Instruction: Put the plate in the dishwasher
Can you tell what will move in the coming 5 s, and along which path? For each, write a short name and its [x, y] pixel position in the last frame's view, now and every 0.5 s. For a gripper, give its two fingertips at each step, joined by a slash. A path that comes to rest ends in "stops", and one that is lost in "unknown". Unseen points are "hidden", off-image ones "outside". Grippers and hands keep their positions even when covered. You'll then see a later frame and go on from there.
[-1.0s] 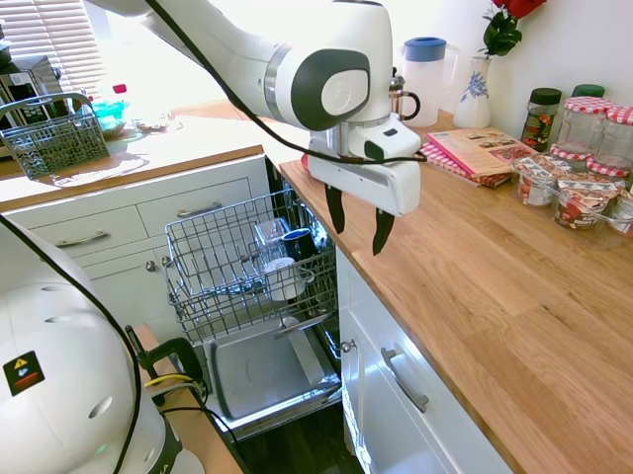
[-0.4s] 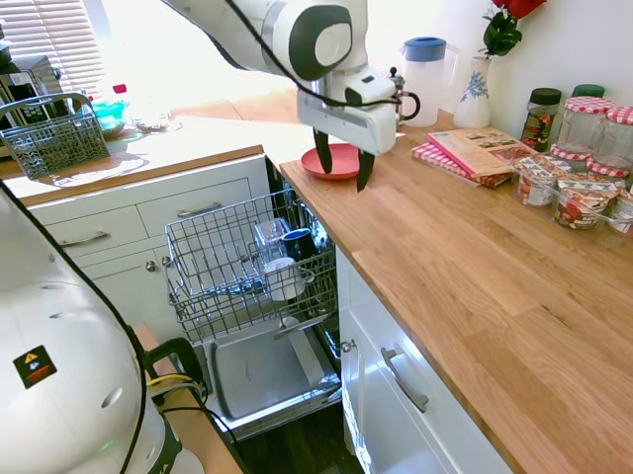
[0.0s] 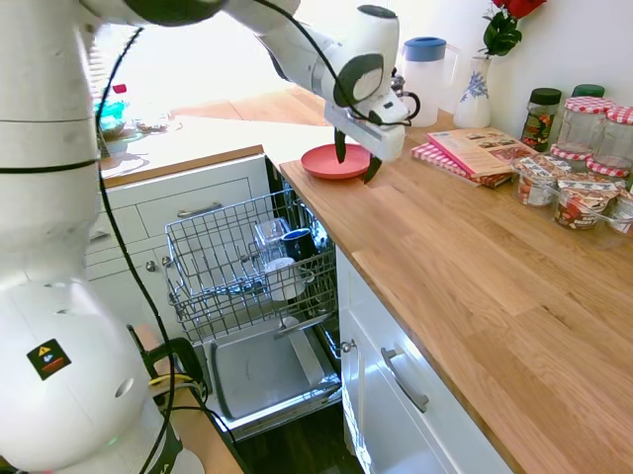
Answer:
red plate: [336, 161] [336, 161] [336, 161] [335, 161] [331, 160] [317, 156] [235, 162] [206, 185] [201, 207] [200, 227] [200, 248]
robot gripper: [341, 163]/[364, 183] [344, 162]/[366, 184] [337, 161]/[359, 180] [344, 167]/[357, 177] [348, 169]/[354, 175] [340, 159]/[343, 163] [257, 144]/[260, 148] [213, 159]/[217, 159] [202, 178]/[206, 177] [197, 198]/[201, 196] [192, 217]/[197, 215]

